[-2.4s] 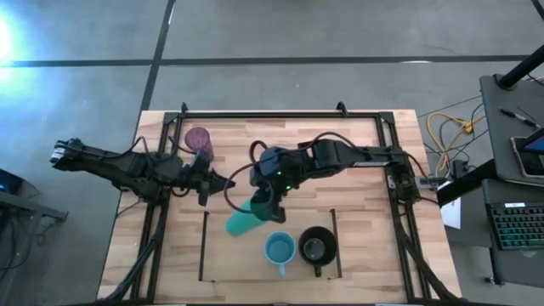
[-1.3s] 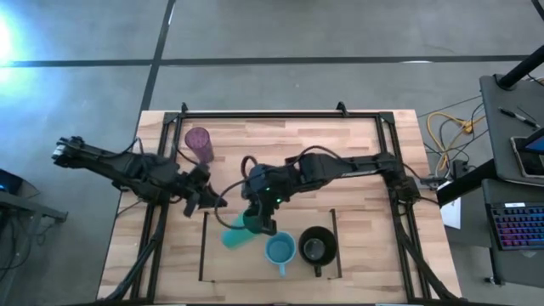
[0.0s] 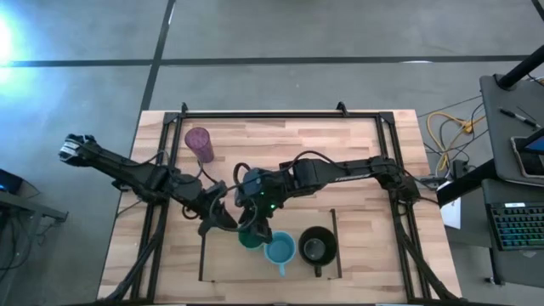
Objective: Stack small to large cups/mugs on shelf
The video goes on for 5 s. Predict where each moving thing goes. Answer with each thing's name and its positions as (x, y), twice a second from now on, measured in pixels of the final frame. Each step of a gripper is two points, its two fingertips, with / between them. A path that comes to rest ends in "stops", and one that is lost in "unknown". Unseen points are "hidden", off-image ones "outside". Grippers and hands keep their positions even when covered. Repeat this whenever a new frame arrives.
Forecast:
green plastic cup: (251, 236) (251, 236) (251, 236) (251, 236) (251, 236) (247, 244) (243, 247) stops
robot's left gripper: (237, 226)/(237, 226) (236, 221)/(236, 221) (237, 214)/(237, 214) (238, 213)/(238, 213) (237, 213)/(237, 213) (238, 213)/(238, 213) (238, 209)/(238, 209) (209, 161)/(209, 161) (187, 127)/(188, 127) (184, 120)/(184, 120) (188, 128)/(189, 129)
robot's right gripper: (240, 231)/(240, 224) (230, 231)/(229, 223) (237, 206)/(237, 199) (264, 196)/(264, 195) (265, 218)/(265, 218) (259, 235)/(259, 235) (255, 229)/(255, 229) (253, 184)/(255, 179) (249, 168)/(254, 160) stops

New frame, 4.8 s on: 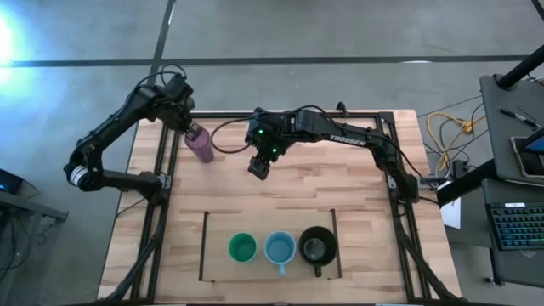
translucent purple tumbler: (200, 144) (200, 144) (197, 146) (195, 148) (192, 150) (185, 162) (178, 174) (191, 176) (205, 181) (206, 199) (204, 223)
robot's left gripper: (186, 126)/(186, 126) (186, 125)/(191, 128) (187, 127)/(193, 132) (190, 132)/(193, 134) (183, 137)/(183, 137) (176, 144)/(176, 144) (162, 161)/(162, 161) (168, 164)/(168, 164) (186, 165)/(186, 165) (195, 178)/(195, 178) (194, 209)/(194, 209)
robot's right gripper: (250, 170)/(254, 161) (250, 170)/(254, 161) (250, 170)/(255, 161) (253, 171)/(258, 162) (256, 171)/(261, 162) (263, 169)/(268, 160) (259, 168)/(264, 159) (247, 168)/(252, 160) (250, 161)/(256, 153) (251, 157)/(257, 150) (246, 180)/(250, 174)

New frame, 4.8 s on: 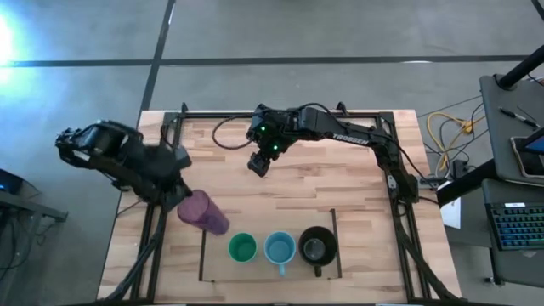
translucent purple tumbler: (203, 212) (205, 234) (207, 239) stops
robot's left gripper: (192, 192)/(192, 192) (196, 217)/(196, 217) (200, 223)/(200, 223) (199, 224)/(199, 224) (200, 223)/(200, 223) (202, 223)/(202, 223) (206, 225)/(206, 225) (207, 222)/(208, 225) (206, 221)/(208, 225) (205, 208)/(206, 211) (199, 178)/(199, 182)
robot's right gripper: (250, 167)/(254, 160) (243, 193)/(245, 188) (229, 217)/(231, 212) (224, 227)/(224, 225) (223, 233)/(223, 232) (223, 233)/(223, 232) (222, 230)/(223, 229) (225, 231)/(225, 229) (226, 226)/(226, 225) (235, 186)/(235, 184) (269, 159)/(269, 157)

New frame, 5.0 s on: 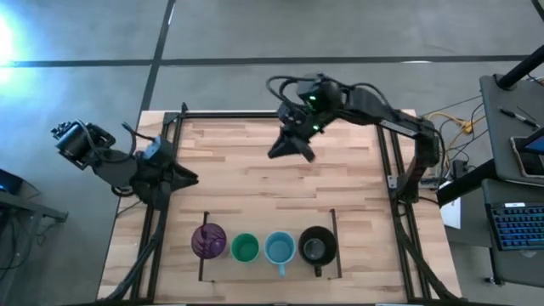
robot's left gripper: (198, 177)/(199, 181) (199, 172)/(199, 175) (188, 160)/(187, 162) (186, 156)/(186, 158) (191, 156)/(191, 158) (196, 164)/(196, 166) (194, 164)/(195, 166) (193, 162)/(194, 164) (192, 157)/(193, 159) (198, 167)/(198, 169) (204, 197)/(202, 201)
robot's right gripper: (269, 159)/(269, 158) (273, 157)/(272, 156) (299, 160)/(297, 159) (329, 153)/(328, 152) (353, 197)/(351, 196) (369, 212)/(367, 211) (379, 201)/(377, 200) (371, 199)/(369, 198) (359, 196)/(358, 194) stops

